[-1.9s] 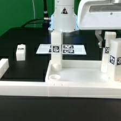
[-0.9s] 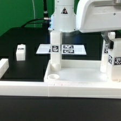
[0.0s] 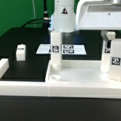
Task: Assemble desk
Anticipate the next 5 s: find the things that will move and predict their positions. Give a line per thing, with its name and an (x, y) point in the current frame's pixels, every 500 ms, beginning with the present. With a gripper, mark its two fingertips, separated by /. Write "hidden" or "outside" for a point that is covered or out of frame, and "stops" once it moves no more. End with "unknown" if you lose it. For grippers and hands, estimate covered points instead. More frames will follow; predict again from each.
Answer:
gripper: (110, 47)/outside (111, 47)/outside (114, 46)/(120, 49) (111, 45)/outside (107, 47)/outside (106, 48)/outside (106, 49)/outside (106, 50)/outside (112, 50)/outside (111, 49)/outside (111, 49)/outside

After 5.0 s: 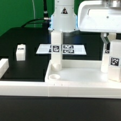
gripper: (111, 49)/outside (111, 49)/(120, 51) (109, 48)/outside (104, 48)/outside (105, 50)/outside (104, 51)/outside (108, 51)/outside (110, 51)/(120, 50) (109, 50)/(120, 51) (111, 50)/outside (114, 49)/(120, 52)

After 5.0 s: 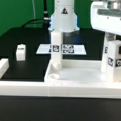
gripper: (114, 49)/(120, 52) (110, 48)/outside (107, 48)/outside (106, 50)/outside (106, 51)/outside (110, 51)/outside (111, 50)/outside (111, 50)/outside (112, 49)/(120, 52) (109, 48)/outside (107, 48)/outside

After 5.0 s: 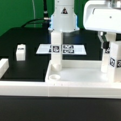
white desk leg: (116, 62) (116, 62) (116, 62) (116, 62) (117, 62) (113, 62) (110, 60) stops
white desk top: (84, 74) (84, 74) (84, 74) (84, 74) (84, 74) (82, 72) (80, 71) stops
gripper: (107, 48)/outside (106, 50)/outside (106, 51)/outside (112, 51)/outside (112, 50)/outside (107, 50)/(119, 51) (100, 49)/(116, 52) (88, 30)/(113, 32) (66, 20)/(90, 21) (66, 20)/(91, 21) (39, 18)/(61, 17)

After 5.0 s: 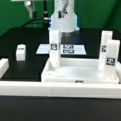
gripper: (39, 18)/(61, 17) (26, 21)/(48, 21) (14, 32)/(34, 34) (12, 35)/(32, 37) (10, 41)/(29, 41) (10, 42)/(29, 41) (9, 44)/(27, 43) (7, 47)/(24, 47) (10, 49)/(26, 48) (10, 52)/(27, 51) (13, 54)/(27, 53)

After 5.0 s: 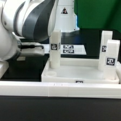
white desk leg: (21, 52) (22, 53) (24, 45) (22, 37) (20, 30) (17, 33) (15, 35) (16, 38) (20, 37) (31, 38) (36, 41)
gripper: (13, 54)/(27, 53) (16, 54)/(24, 53) (18, 44)/(26, 43) (16, 38)/(24, 37) (13, 26)/(22, 25) (9, 27)/(18, 26) (7, 25)/(17, 25) (11, 25)/(21, 25) (14, 24)/(25, 24) (28, 24)/(39, 24) (30, 25)/(42, 26)

